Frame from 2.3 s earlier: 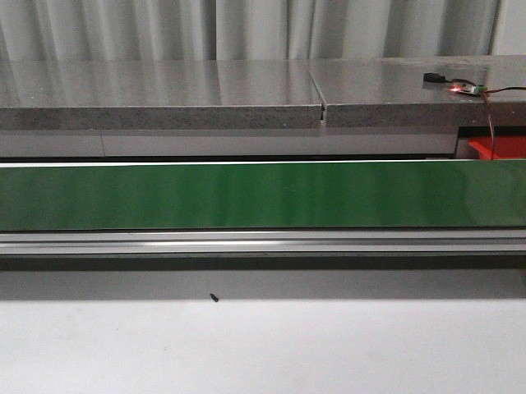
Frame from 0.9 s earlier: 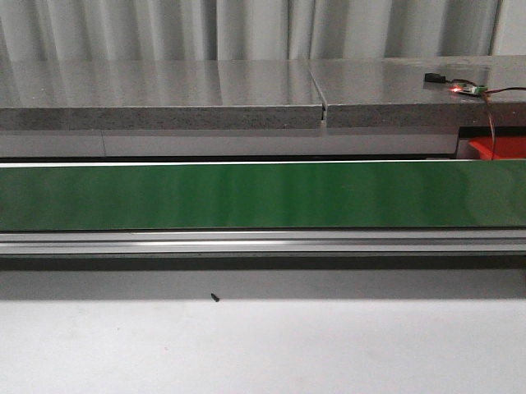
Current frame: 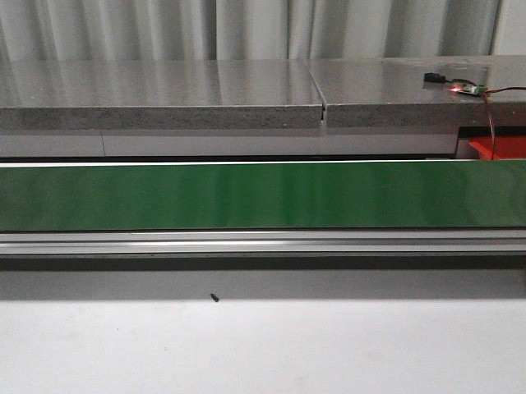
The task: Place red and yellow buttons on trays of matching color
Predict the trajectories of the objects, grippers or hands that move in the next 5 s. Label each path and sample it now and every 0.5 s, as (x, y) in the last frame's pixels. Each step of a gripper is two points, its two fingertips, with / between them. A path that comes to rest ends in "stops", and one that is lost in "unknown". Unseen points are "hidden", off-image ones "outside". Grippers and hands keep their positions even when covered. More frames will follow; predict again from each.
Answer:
yellow push button: hidden hidden (2, 185) (5, 179) (16, 173) (35, 172) (59, 172) (82, 172) (106, 172) (129, 171) (150, 171)

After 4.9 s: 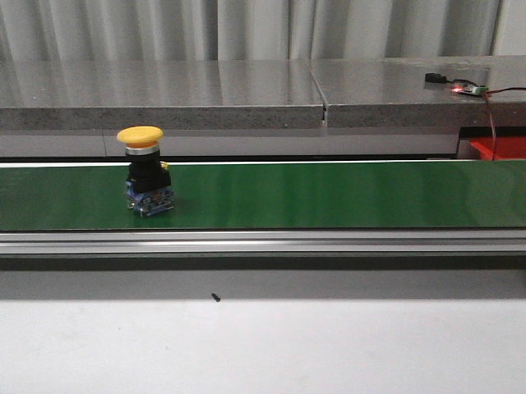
yellow push button: (146, 171) (167, 171) (188, 171) (210, 170) (232, 170) (249, 167) (296, 141) (350, 108) hidden hidden hidden
red push button: hidden hidden hidden hidden (8, 165) (23, 164) (42, 163) (61, 163) (79, 163) (97, 163) (116, 163)
robot's right gripper: outside outside outside (343, 45)/(391, 58) (261, 131)/(304, 132) (246, 156)/(279, 151) (260, 117)/(283, 115) (416, 81)/(442, 83) outside outside outside

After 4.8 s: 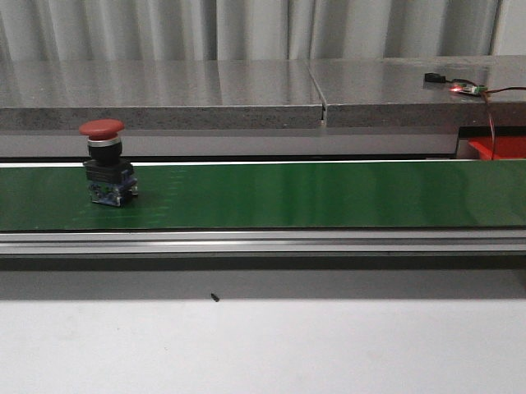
red push button: (108, 163) (128, 162) (148, 162) (168, 162) (189, 162) (211, 161) (230, 161) (249, 161) (270, 161) (283, 158) (360, 78)
robot's right gripper: outside outside outside outside outside (524, 52)/outside (405, 57)/(445, 61) (320, 122)/(348, 115) (262, 150)/(293, 136) (264, 137)/(283, 130) (348, 60)/(368, 55)

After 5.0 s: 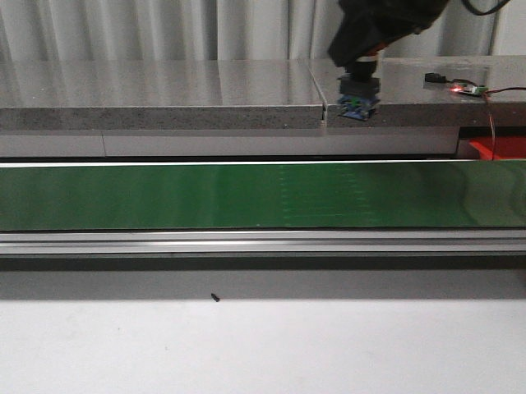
red push button: (360, 78) (455, 63) hidden hidden hidden hidden hidden hidden hidden hidden hidden
robot's right gripper: (348, 60)/(368, 55) (499, 32)/(524, 30) outside outside outside outside outside outside outside outside outside

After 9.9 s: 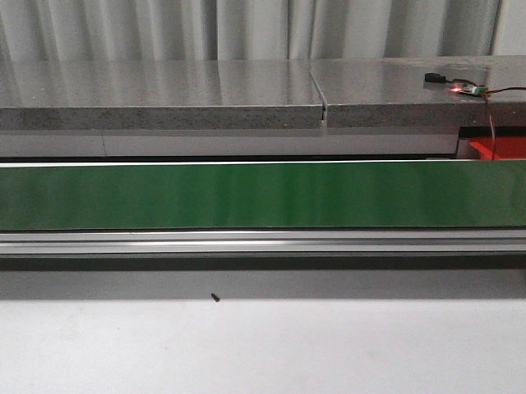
red push button: hidden hidden hidden hidden hidden hidden hidden hidden (2, 189) (7, 176) (19, 174)

